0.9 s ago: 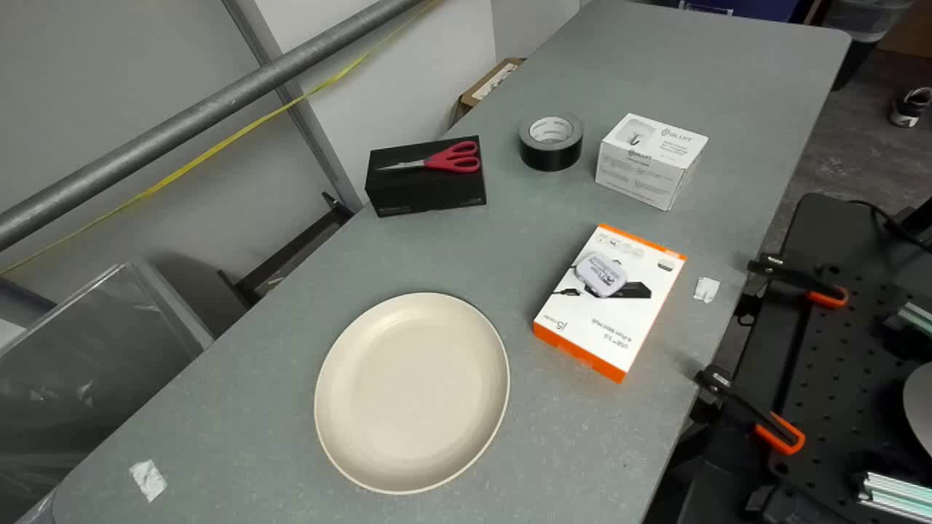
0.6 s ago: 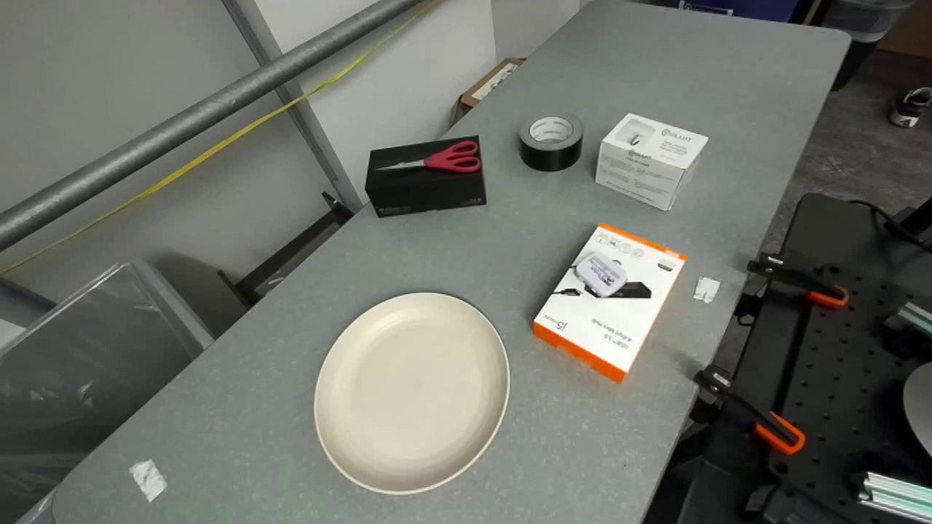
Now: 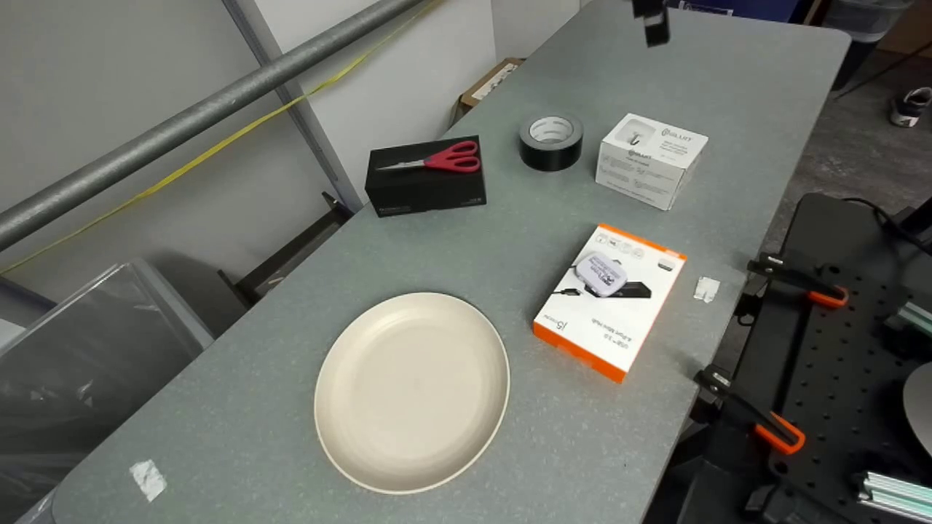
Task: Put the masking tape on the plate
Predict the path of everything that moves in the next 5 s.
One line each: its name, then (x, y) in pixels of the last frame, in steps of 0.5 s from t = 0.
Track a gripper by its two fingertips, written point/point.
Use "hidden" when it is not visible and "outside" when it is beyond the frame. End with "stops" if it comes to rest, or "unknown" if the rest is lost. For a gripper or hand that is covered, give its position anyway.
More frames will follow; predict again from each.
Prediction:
black tape roll: (550, 143) (550, 143) (550, 143) (550, 143) (550, 143) (550, 142) (548, 125) (534, 103) (527, 116) (489, 158) (417, 232)
black robot gripper: (658, 42)/(668, 0) (619, 91)/(634, 51) (577, 127)/(601, 89) (539, 160)/(570, 125) (523, 160)/(553, 130) (525, 160)/(540, 141) (527, 143)/(536, 130) (514, 125)/(522, 110) (506, 143)/(515, 127) (466, 193)/(475, 175) (389, 278)/(399, 259)

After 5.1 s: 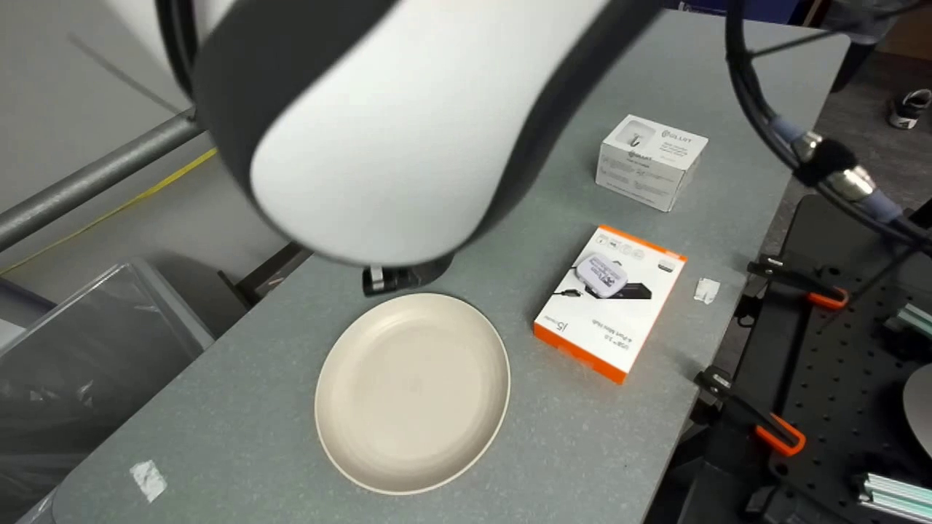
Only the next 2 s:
black robot gripper: (379, 290)/(389, 271) (349, 372)/(361, 353) (352, 387)/(363, 369) (357, 399)/(368, 381) (362, 410)/(372, 393)

